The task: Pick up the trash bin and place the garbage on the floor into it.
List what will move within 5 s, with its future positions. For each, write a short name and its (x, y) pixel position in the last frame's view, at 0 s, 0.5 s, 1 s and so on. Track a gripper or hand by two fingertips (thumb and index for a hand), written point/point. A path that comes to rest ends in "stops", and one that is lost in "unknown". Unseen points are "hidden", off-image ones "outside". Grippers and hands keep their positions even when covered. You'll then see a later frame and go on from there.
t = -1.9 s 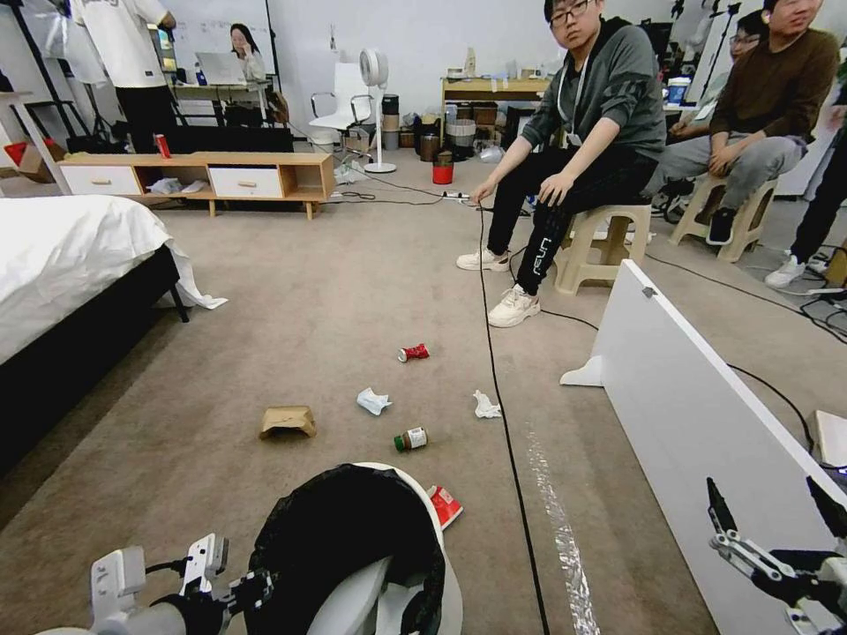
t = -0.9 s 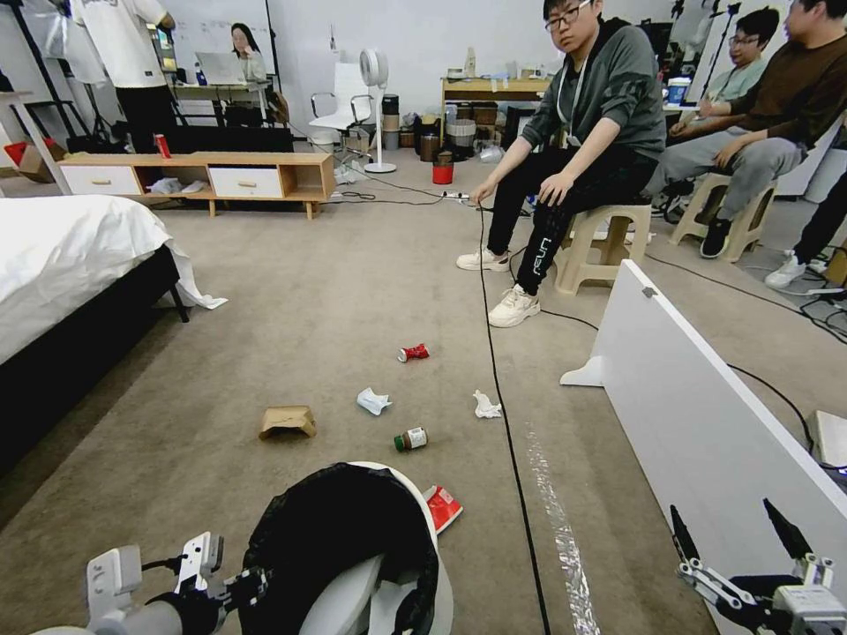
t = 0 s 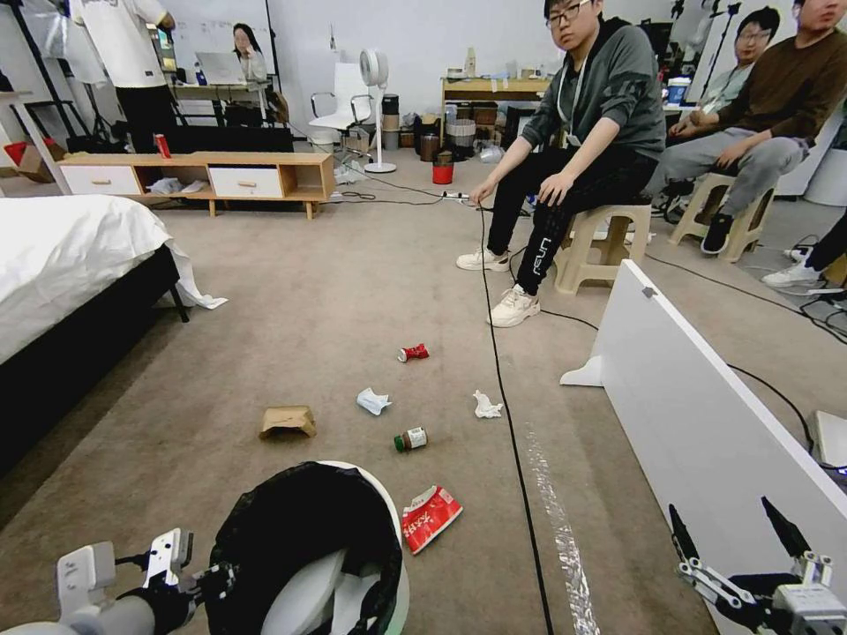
crushed red and white paper container: (431, 517) (431, 517) (431, 517) (431, 517) (443, 516) (463, 516) (492, 515) (518, 515) (531, 516) (538, 518) (542, 524)
long black cable: (508, 413) (505, 413) (505, 413) (503, 413) (511, 413) (523, 413) (537, 413) (551, 413) (558, 413) stops
hand on the left: (476, 200)/(472, 205) (476, 200)/(472, 205) (475, 200)/(471, 205) (474, 200)/(470, 205) (479, 200)/(475, 205) (492, 198)/(488, 203) (507, 196)/(503, 201) (521, 196)/(517, 201) (530, 195)/(526, 200) (535, 193)/(531, 198) (537, 189)/(533, 194)
hand on the right: (540, 192)/(540, 202) (540, 192)/(540, 202) (540, 192)/(540, 202) (540, 192)/(540, 202) (546, 193)/(546, 203) (560, 191)/(560, 203) (579, 189)/(578, 201) (595, 189)/(594, 201) (605, 188)/(604, 200) (610, 188)/(609, 200) (613, 190)/(613, 202)

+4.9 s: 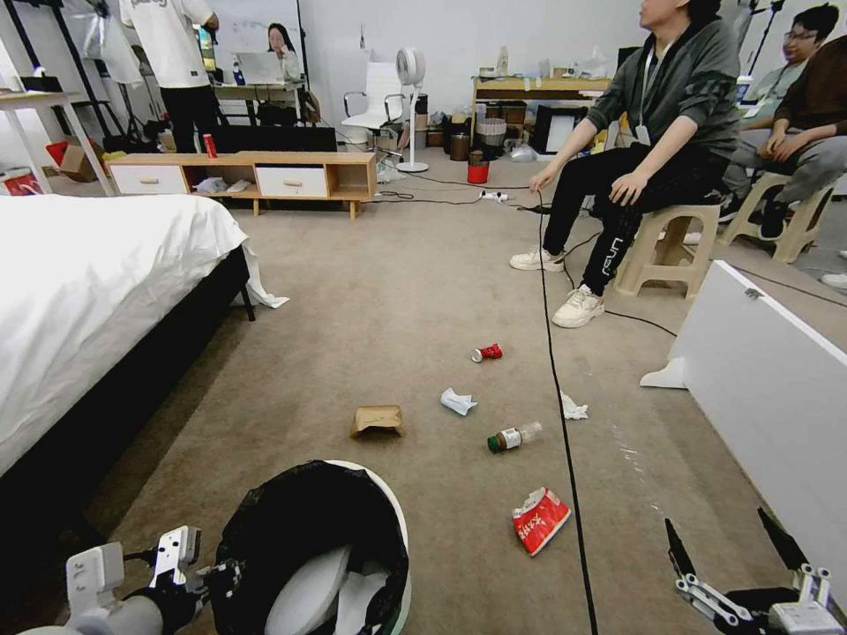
crushed red and white paper container: (540, 520) (548, 540) (556, 569) (570, 614) hidden hidden hidden hidden hidden hidden hidden
long black cable: (562, 413) (558, 415) (551, 416) (542, 417) (551, 417) (564, 418) (575, 418) (576, 418) (577, 418) (565, 418) (561, 418)
hand on the left: (536, 188)/(532, 193) (541, 192)/(538, 198) (543, 194)/(539, 200) (546, 196)/(542, 201) (554, 197)/(554, 204) (564, 199)/(569, 207) (573, 202)/(582, 210) (580, 207)/(586, 216) (578, 209)/(584, 218) (571, 207)/(578, 216) (567, 206)/(574, 213)
hand on the right: (611, 189)/(611, 201) (621, 193)/(620, 204) (630, 200)/(628, 211) (643, 206)/(642, 219) (647, 210)/(645, 223) (649, 213)/(646, 226) (650, 216)/(648, 229) stops
robot's right gripper: (764, 520)/(670, 528) (762, 520)/(669, 527) (761, 519)/(668, 527) (762, 519)/(669, 527) (762, 517)/(669, 525) (764, 515)/(670, 523) (736, 546)/(652, 551) outside outside outside outside

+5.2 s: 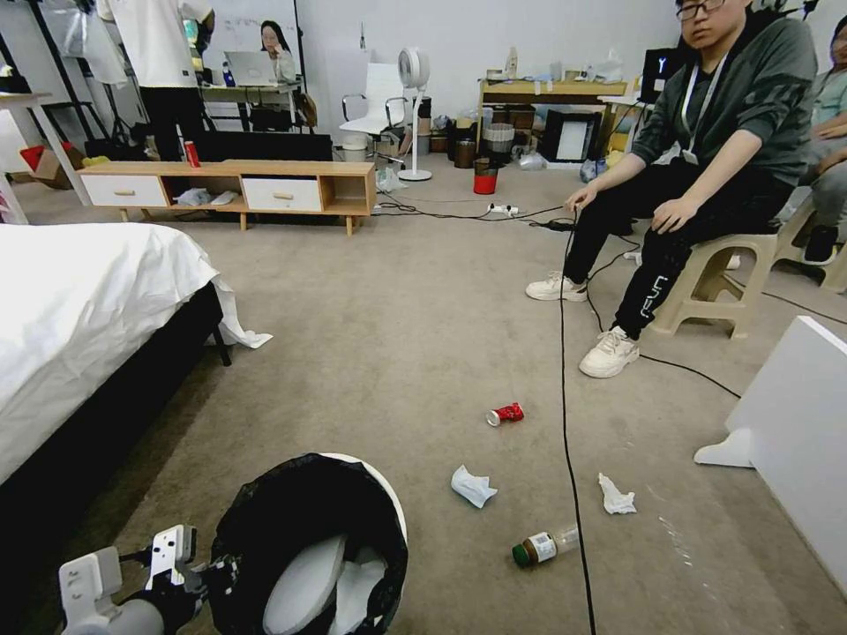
white trash bin with black liner: (308, 553) (308, 553) (308, 553) (308, 550) (309, 549) (310, 548) (314, 544) (323, 545) (333, 553) (337, 557) (337, 564)
crushed red and white paper container: hidden hidden hidden hidden hidden (588, 633) (641, 616) (634, 520) (578, 491) (539, 521) (532, 530)
long black cable: (564, 418) (560, 418) (557, 418) (554, 418) (556, 418) (559, 418) (555, 418) (560, 419) (557, 423) (548, 427) (547, 429)
hand on the left: (565, 205)/(573, 212) (563, 203)/(571, 210) (562, 201)/(568, 208) (561, 201)/(568, 208) (561, 201)/(568, 208) (561, 201)/(568, 208) (561, 201)/(568, 208) (561, 208)/(566, 216) (557, 229)/(560, 239) (551, 239)/(556, 248) (549, 243)/(555, 253)
robot's left gripper: (245, 554)/(245, 554) (245, 554)/(245, 553) (244, 555)/(245, 555) (244, 552)/(245, 552) (244, 551)/(245, 550) (245, 550)/(246, 550) (249, 542)/(250, 542) (256, 540)/(257, 540) (264, 542)/(266, 542) (271, 550)/(271, 549) (271, 557)/(271, 557)
robot's right gripper: outside outside outside outside outside outside (650, 620)/(650, 620) (650, 542)/(650, 542) (617, 503)/(617, 503) (556, 537)/(556, 538) (553, 542)/(553, 542)

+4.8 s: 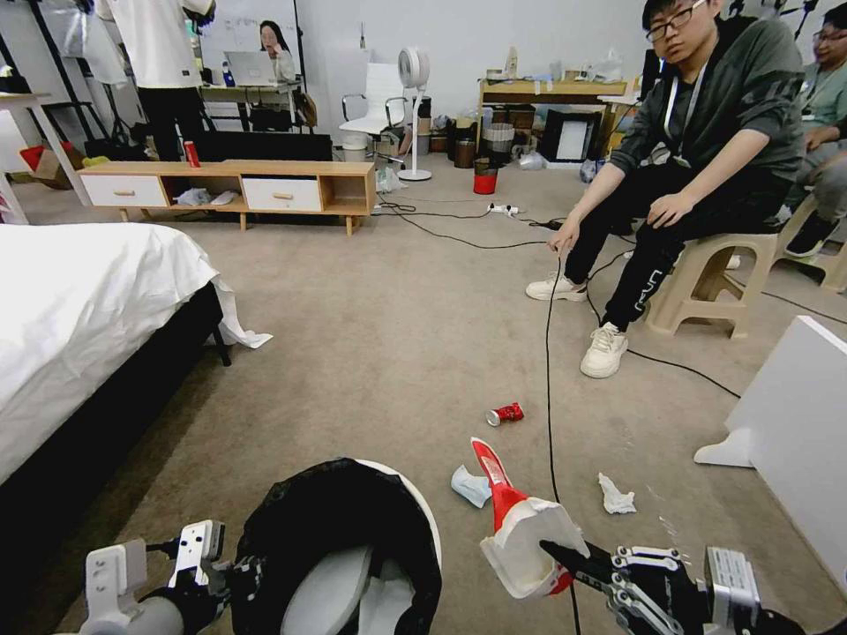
white trash bin with black liner: (336, 564) (339, 565) (337, 562) (336, 560) (343, 558) (367, 564) (379, 564) stops
crushed red and white paper container: (532, 533) (532, 525) (521, 550) (511, 575) (510, 570) (510, 548) (491, 531) (470, 533) (450, 552) (431, 567) (413, 564)
robot's left gripper: (269, 555)/(270, 555) (272, 554)/(273, 553) (272, 552)/(273, 552) (268, 551)/(269, 551) (277, 542)/(278, 541) (313, 539)/(314, 540) stops
robot's right gripper: (552, 547)/(552, 547) (556, 536)/(556, 536) (550, 559)/(550, 560) (539, 598)/(539, 598) (541, 585)/(541, 586) (546, 571)/(546, 571) (517, 534)/(518, 535) (501, 525)/(501, 525) (477, 552)/(477, 552) (459, 580)/(459, 580) (437, 572)/(437, 572)

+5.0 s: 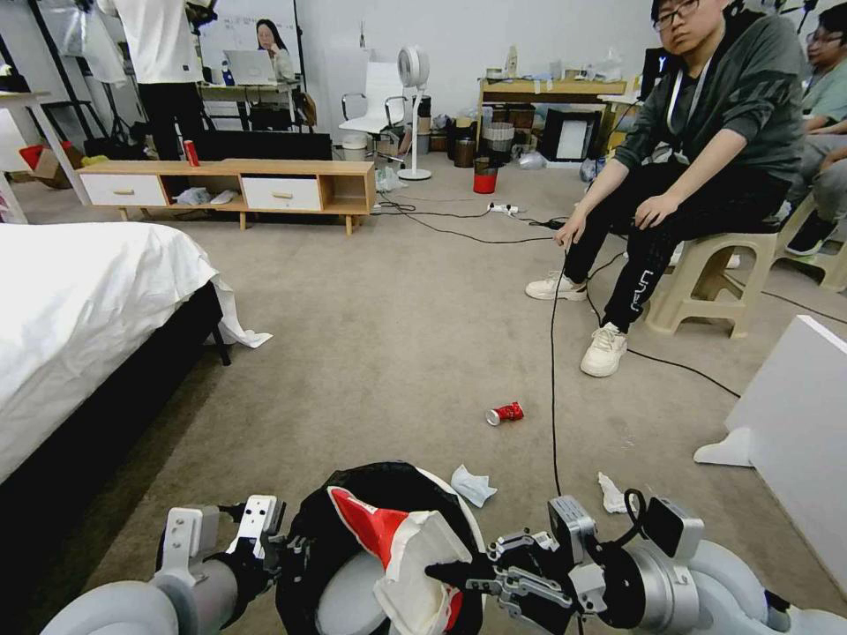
white trash bin with black liner: (380, 564) (365, 574) (363, 569) (368, 569) (378, 589) (381, 599) (369, 599) (359, 589) (357, 581) stops
crushed red and white paper container: (413, 564) (400, 562) (384, 593) (422, 628) (451, 632) (463, 633) (452, 633) (431, 632) (419, 631) stops
long black cable: (553, 429) (548, 429) (553, 429) (551, 429) (550, 429) (551, 429) (551, 429) (551, 429) (545, 427) (533, 422) (523, 419)
hand on the left: (555, 238)/(560, 247) (556, 238)/(560, 247) (556, 238)/(560, 247) (555, 238)/(560, 247) (555, 238)/(560, 247) (555, 238)/(560, 247) (556, 238)/(560, 247) (556, 237)/(560, 246) (552, 232)/(555, 240) (541, 222)/(544, 230) (532, 210)/(532, 218)
robot's left gripper: (315, 536)/(316, 536) (303, 542)/(304, 542) (300, 538)/(301, 538) (307, 539)/(308, 539) (311, 550)/(312, 550) (318, 576)/(319, 577) (303, 573)/(304, 573) (292, 561)/(293, 561) (292, 549)/(293, 549) stops
robot's right gripper: (437, 572)/(437, 572) (426, 574)/(426, 574) (419, 573)/(423, 590) (417, 557)/(430, 624) (418, 549)/outside (451, 476)/(456, 546) (533, 418)/(513, 464) (623, 439)/(576, 465) (720, 521)/(652, 537) (717, 558)/(649, 567) (702, 573)/(641, 579)

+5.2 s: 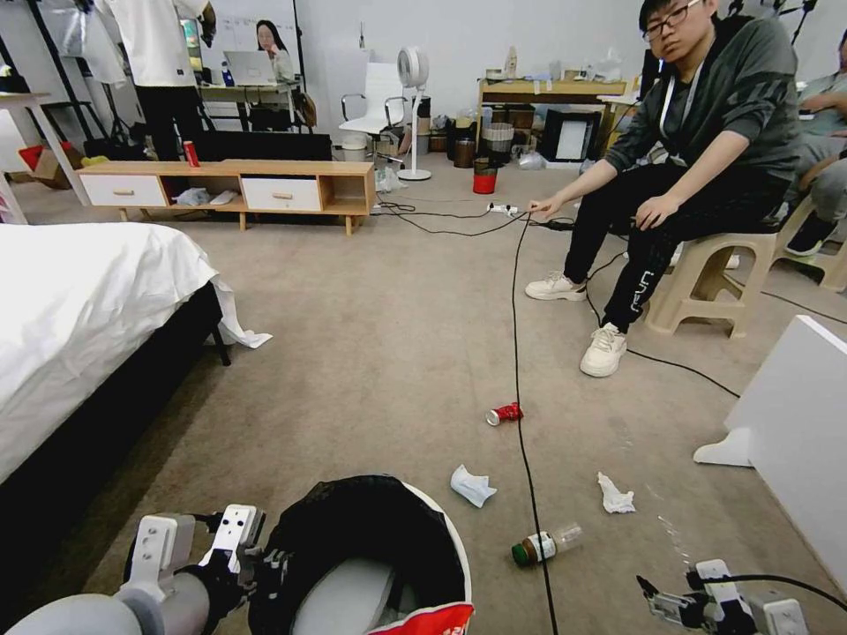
white trash bin with black liner: (360, 579) (361, 579) (363, 575) (363, 574) (362, 573) (361, 573) (360, 573) (360, 572) (359, 569) (357, 564) (357, 557)
crushed red and white paper container: (421, 630) (422, 630) (421, 627) (420, 627) (418, 625) (416, 623) (413, 623) (413, 622) (411, 621) (408, 618) (405, 614)
long black cable: (519, 418) (525, 418) (510, 418) (516, 418) (509, 418) (510, 418) (507, 418) (510, 418) (492, 418) (501, 418) (527, 418)
hand on the left: (529, 204)/(528, 213) (523, 200)/(521, 208) (516, 200)/(513, 208) (513, 201)/(511, 209) (512, 202)/(509, 210) (511, 200)/(508, 208) (510, 201)/(507, 209) (508, 202)/(506, 210) (493, 200)/(490, 208) (501, 198)/(497, 207) (521, 204)/(519, 211)
robot's right gripper: (700, 571)/(641, 582) (664, 518)/(616, 539) (657, 505)/(619, 538) (644, 499)/(618, 543) (596, 483)/(575, 527) (528, 474)/(515, 520) (513, 502)/(508, 551) (524, 527)/(524, 578) (560, 541)/(561, 593) (602, 379)/(559, 400) (653, 417)/(602, 429)

